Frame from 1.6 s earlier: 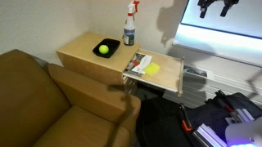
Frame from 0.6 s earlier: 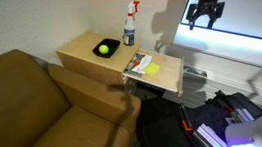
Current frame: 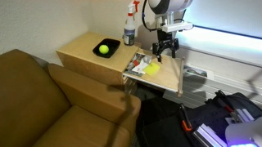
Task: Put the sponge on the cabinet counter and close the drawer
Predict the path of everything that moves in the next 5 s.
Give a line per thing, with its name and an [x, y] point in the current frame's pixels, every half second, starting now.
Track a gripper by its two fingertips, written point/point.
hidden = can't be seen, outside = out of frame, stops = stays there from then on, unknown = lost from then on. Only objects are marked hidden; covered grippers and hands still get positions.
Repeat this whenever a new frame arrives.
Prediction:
yellow sponge: [151, 69] [151, 69] [151, 69] [151, 69] [151, 69] [154, 70] [152, 69] [143, 57] [133, 47] [126, 46] [123, 52]
gripper: [173, 58]/[160, 61] [165, 59]/[152, 61] [160, 64]/[147, 64] [157, 66]/[145, 63] [157, 67]/[146, 63] [158, 71]/[147, 67] [156, 71]/[149, 69] [147, 57]/[144, 57] [129, 39]/[127, 39] [128, 42]/[126, 41] [124, 51]/[122, 50]

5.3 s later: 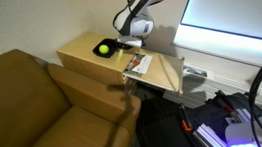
wooden drawer: [156, 71] [156, 71] [156, 71] [156, 71] [156, 71] [156, 71] [156, 71] [156, 71] [156, 71] [152, 70] [133, 65]
gripper: [122, 52]/[120, 52] [129, 51]/[121, 50] [143, 37]/[130, 40] [169, 40]/[154, 41] [192, 51]/[177, 48] [189, 50]/[175, 46] [208, 60]/[196, 55] [206, 72]/[195, 67] [206, 75]/[195, 70] [194, 81]/[185, 76] [172, 81]/[163, 76]

